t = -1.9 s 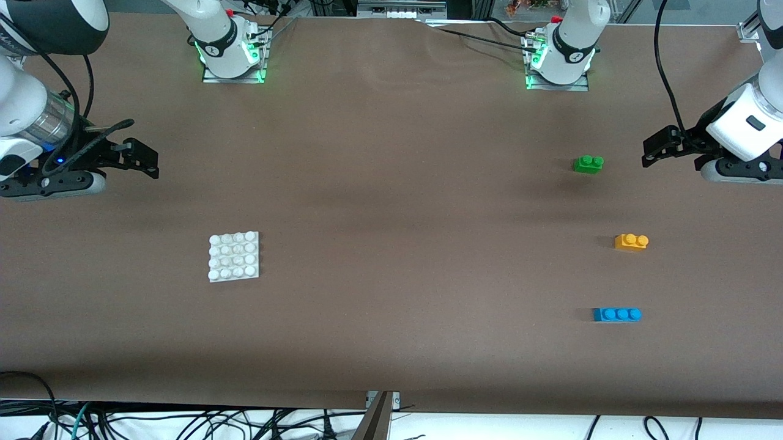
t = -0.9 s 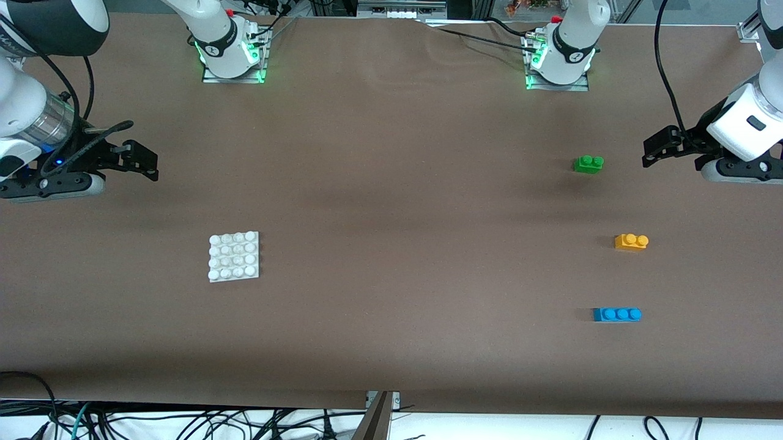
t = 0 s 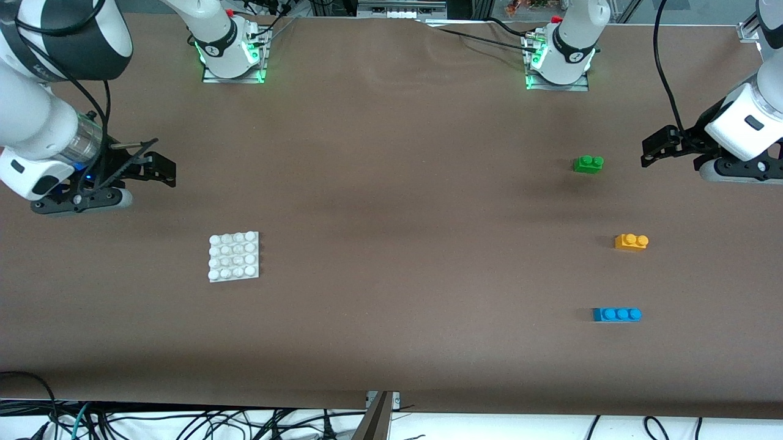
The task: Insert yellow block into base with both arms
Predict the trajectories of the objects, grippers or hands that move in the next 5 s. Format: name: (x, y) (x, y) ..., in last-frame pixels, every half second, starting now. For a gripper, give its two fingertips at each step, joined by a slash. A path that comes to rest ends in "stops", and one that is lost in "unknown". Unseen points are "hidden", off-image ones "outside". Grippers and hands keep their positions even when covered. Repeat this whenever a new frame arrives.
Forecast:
robot's right gripper: (125, 188)/(171, 182) (136, 203)/(180, 198) (167, 227)/(205, 223) (179, 241)/(212, 240) (186, 245)/(216, 245) (192, 253)/(223, 252) (199, 260)/(229, 258) (203, 261)/(231, 260) (208, 261)/(233, 260) (216, 261)/(238, 259) (221, 261)/(243, 259)

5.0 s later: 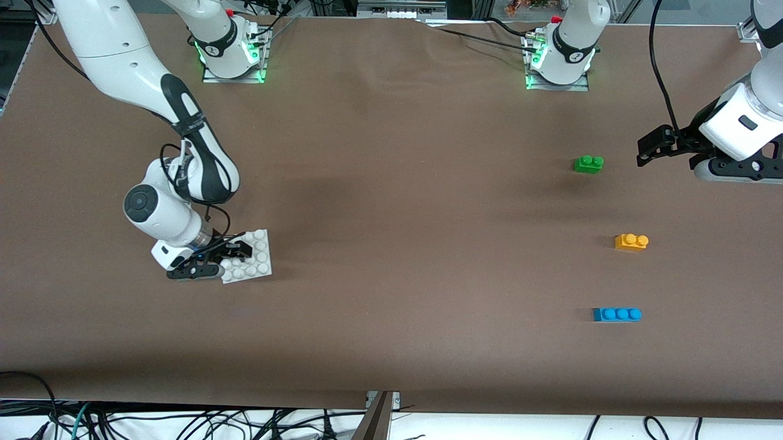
white studded base: (246, 255) (279, 252) (311, 248) (340, 246) (368, 243) (398, 236) (413, 232) (422, 229) stops
robot's right gripper: (221, 261)/(243, 259) (255, 255)/(276, 255) (304, 246)/(326, 247) (316, 248)/(338, 250) (345, 244)/(367, 246) (377, 235)/(399, 237) (399, 229)/(421, 231) (399, 230)/(422, 230) (387, 241)/(417, 243) (292, 247)/(330, 253) (143, 190)/(187, 190)

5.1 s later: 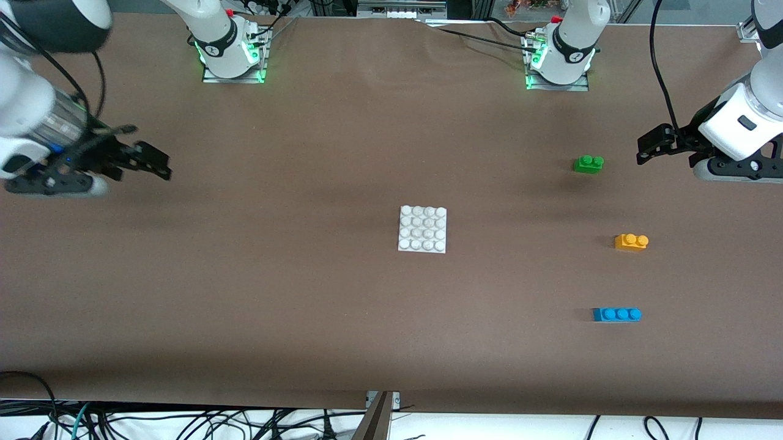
yellow block: (631, 242) (631, 242) (631, 242) (631, 242) (631, 242) (631, 242) (631, 242) (630, 242) (631, 241) (607, 235) (551, 227)
robot's left gripper: (640, 159)/(688, 161) (640, 162)/(688, 163) (655, 179)/(701, 181) (660, 218)/(703, 220) (625, 229)/(662, 235) (628, 237)/(663, 245) (621, 238)/(655, 246) (616, 240)/(647, 247) (621, 243)/(644, 249) (605, 235)/(630, 241) (511, 225)/(537, 229)
robot's right gripper: (125, 178)/(169, 177) (97, 162)/(145, 161) (86, 162)/(135, 162) (86, 165)/(135, 165) stops

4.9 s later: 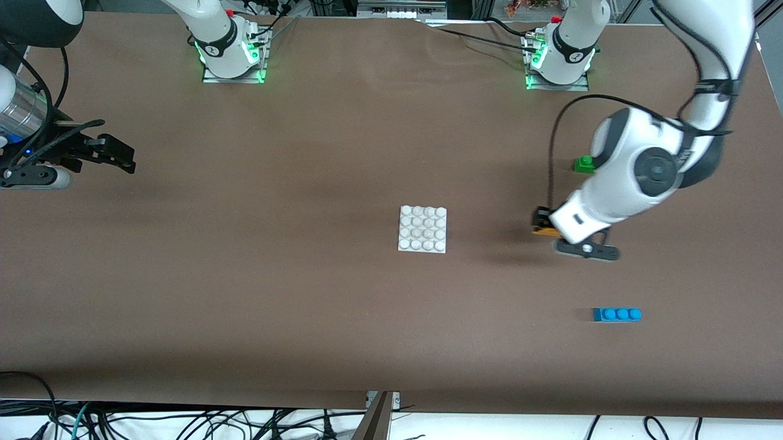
yellow block: (551, 227) hidden hidden hidden hidden hidden hidden hidden (422, 220) stops
robot's left gripper: (538, 227)/(564, 231) (453, 219)/(478, 222) (415, 218)/(438, 221) (410, 215)/(433, 218) (412, 220)/(435, 222) (412, 220)/(435, 223) (405, 220)/(437, 223) (418, 208)/(454, 209) (491, 192)/(534, 190) (612, 194)/(661, 194) (644, 188)/(692, 189)

